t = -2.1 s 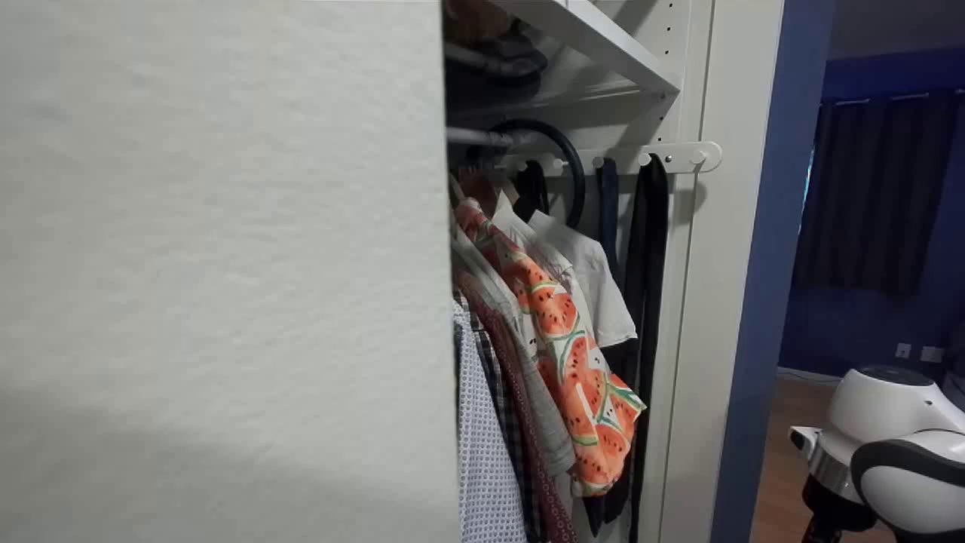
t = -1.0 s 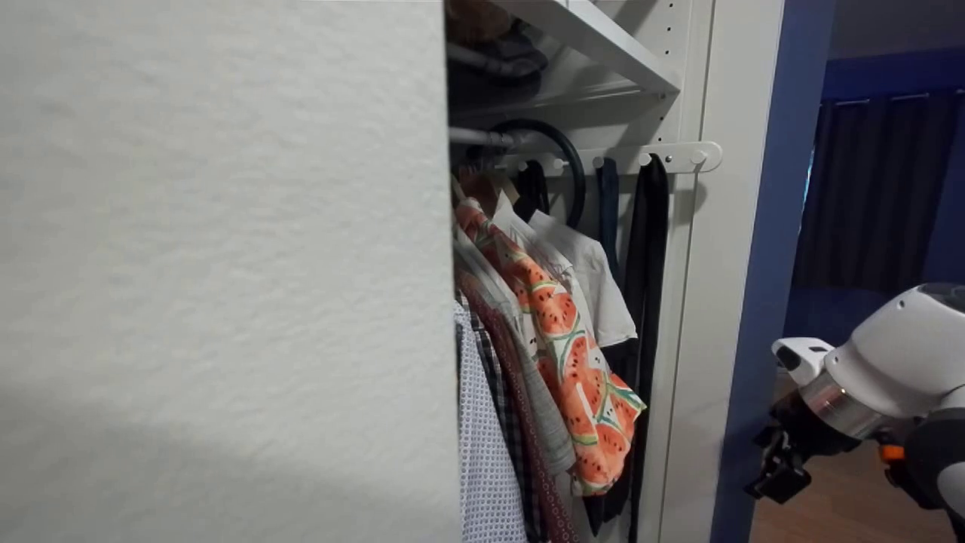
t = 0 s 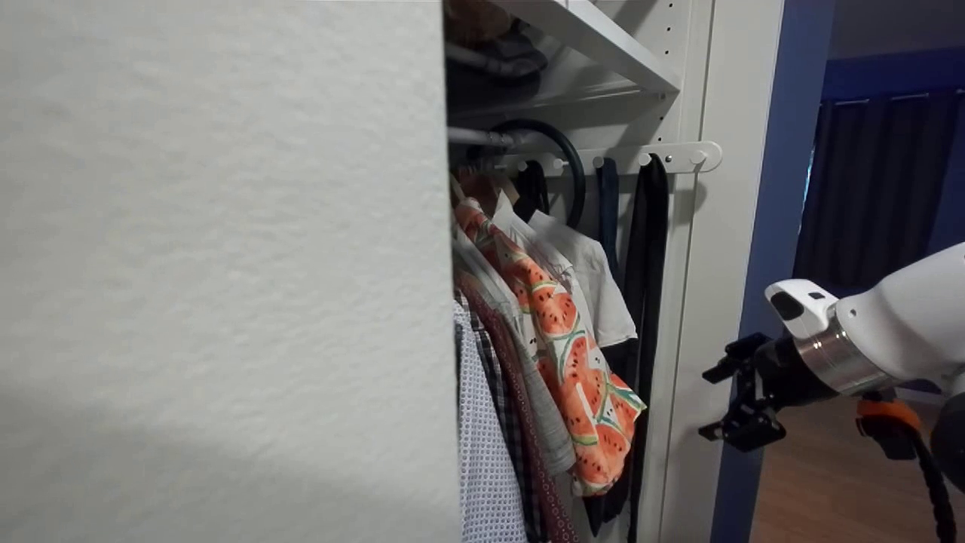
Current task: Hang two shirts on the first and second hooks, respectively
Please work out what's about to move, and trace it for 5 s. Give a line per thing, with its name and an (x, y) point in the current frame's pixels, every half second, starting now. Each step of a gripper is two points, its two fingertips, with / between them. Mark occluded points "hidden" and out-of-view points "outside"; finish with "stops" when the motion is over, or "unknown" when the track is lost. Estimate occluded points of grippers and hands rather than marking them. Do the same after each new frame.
gripper: (710, 382)/(706, 433) (654, 283)/(648, 333) (632, 267)/(626, 316) (628, 254)/(614, 297) (582, 235)/(557, 260) (556, 224)/(527, 243) (556, 222)/(527, 239) (550, 222)/(519, 230) (544, 222)/(511, 226) (537, 228)/(505, 231) (515, 229)/(498, 230)

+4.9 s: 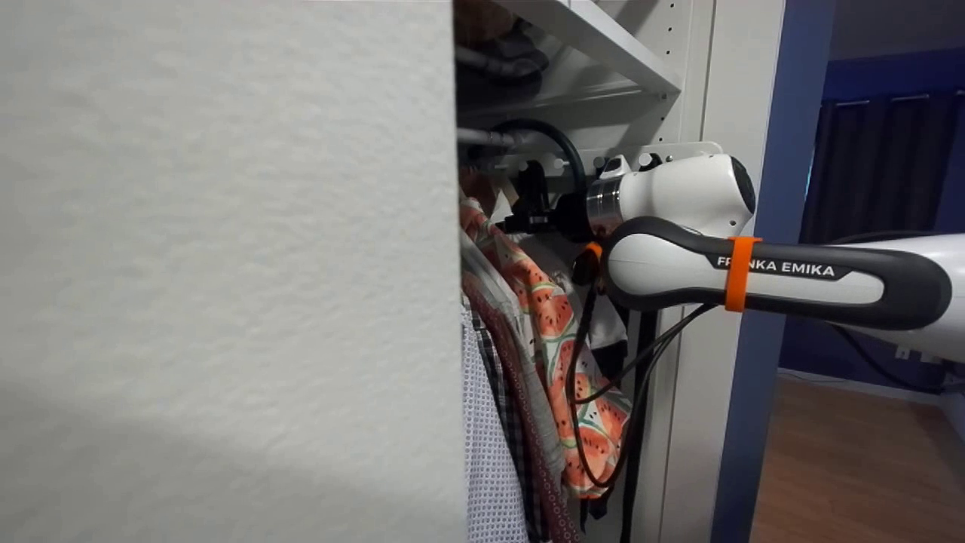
white button-up shirt on wooden hanger: (543, 345) (541, 345) (540, 344) (538, 344) (539, 342) (544, 340) (559, 350) (586, 370) (623, 385) (671, 391) (715, 392)
gripper: (520, 230)/(498, 231) (506, 227)/(500, 228) (508, 226)/(489, 230) (498, 229)/(488, 233) (494, 221)/(487, 223) (505, 214)/(498, 217) (526, 229)/(519, 232) (550, 265)/(544, 268) (583, 277)/(578, 282) (631, 265)/(625, 269) (694, 261)/(686, 265)

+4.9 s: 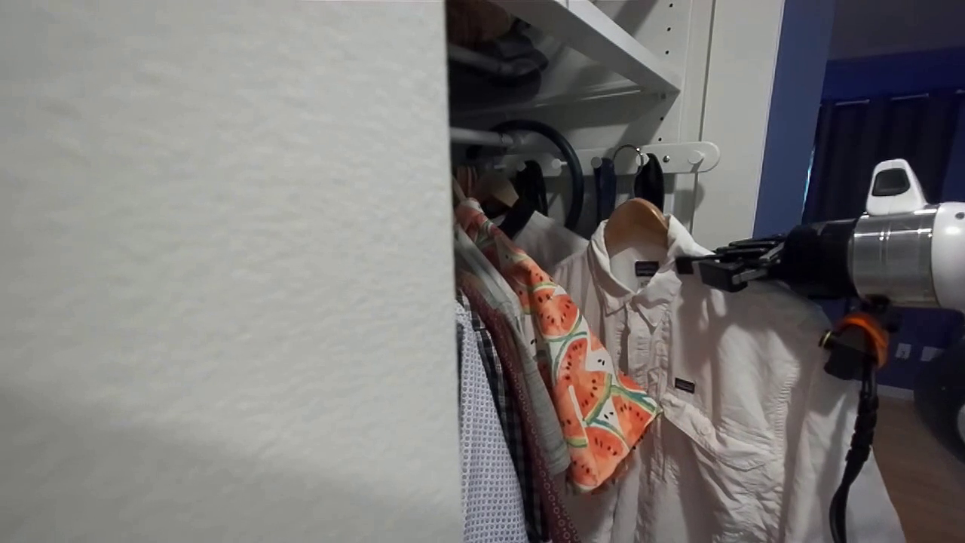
white button-up shirt on wooden hanger: (712, 392) (734, 391) (746, 390) (758, 389) (769, 388) (766, 388) (758, 389) (725, 392) (703, 392) stops
gripper: (687, 261)/(679, 265) (721, 256)/(713, 260) (725, 260)/(717, 265) (754, 255)/(748, 259) (784, 252)/(778, 256) (780, 255)/(774, 258) (764, 248)/(758, 251) (760, 252)/(746, 259) (837, 226)/(805, 248) (847, 225)/(818, 251) (811, 223)/(784, 249)

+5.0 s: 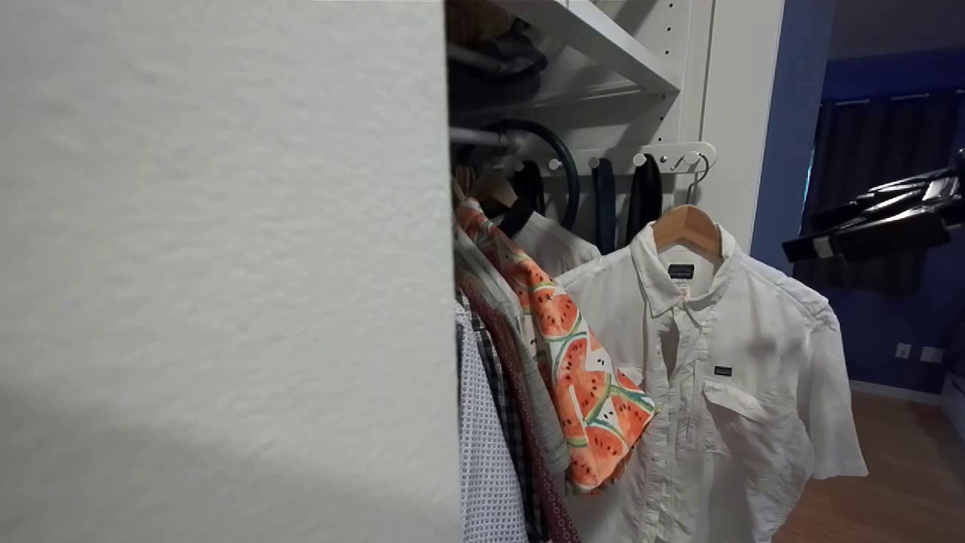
gripper: (811, 223)/(784, 249) (737, 220)/(714, 236) (642, 237)/(618, 245) (583, 237)/(556, 243) (535, 231)/(506, 239) (515, 232)/(486, 242) (504, 235)/(488, 242) (504, 235)/(498, 237) (505, 238)/(490, 244) (505, 245)/(483, 255) (494, 230)/(487, 232)

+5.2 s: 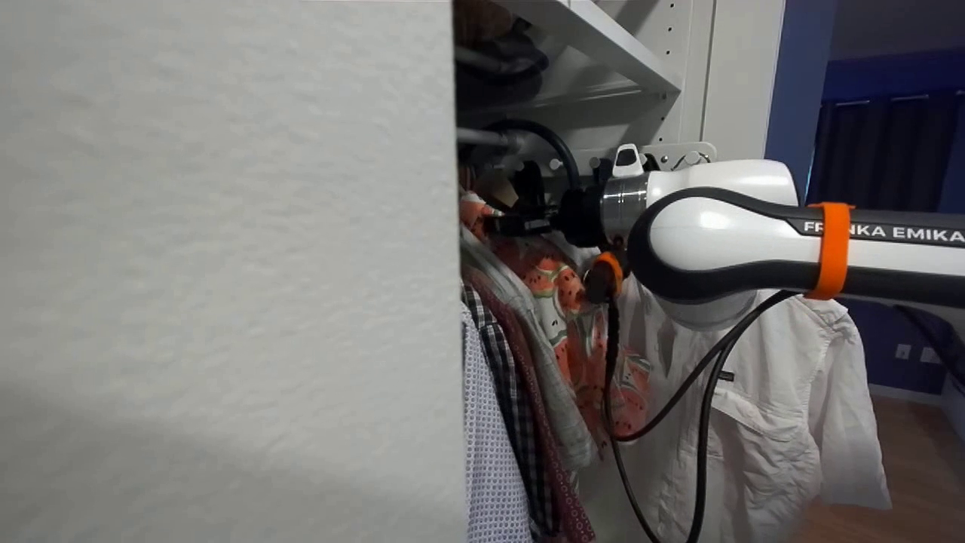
watermelon-print shirt on wooden hanger: (549, 342) (549, 347) (548, 350) (547, 351) (545, 351) (542, 349) (541, 346) (540, 340) (550, 340) (579, 361) (626, 380)
gripper: (493, 224)/(487, 226) (501, 218)/(493, 220) (517, 228)/(496, 242) (517, 235)/(493, 254) (512, 242)/(487, 266) (499, 248)/(486, 259) (489, 243)/(486, 245) (489, 233)/(487, 234) (511, 221)/(509, 222) (547, 245)/(545, 246) (592, 258)/(590, 259)

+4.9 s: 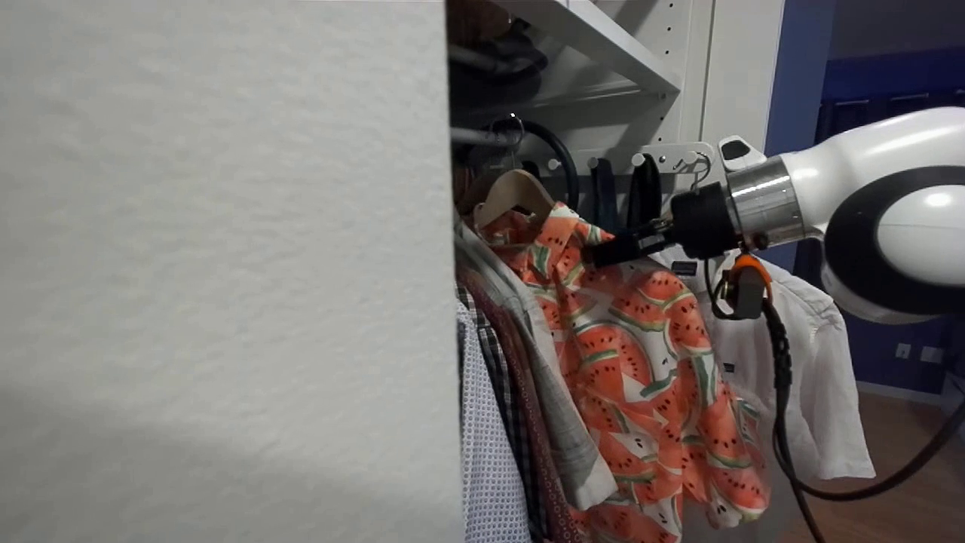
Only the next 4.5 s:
watermelon-print shirt on wooden hanger: (612, 379) (663, 383) (715, 389) (724, 390) (718, 394) (712, 398) (709, 403) stops
gripper: (578, 258)/(577, 259) (638, 258)/(636, 259) (697, 263)/(695, 264) (717, 262)/(715, 262) (708, 271)/(706, 270) (696, 268)/(693, 268) (691, 276)/(688, 275) (743, 250)/(726, 247) (845, 212)/(821, 217) (923, 182)/(898, 202)

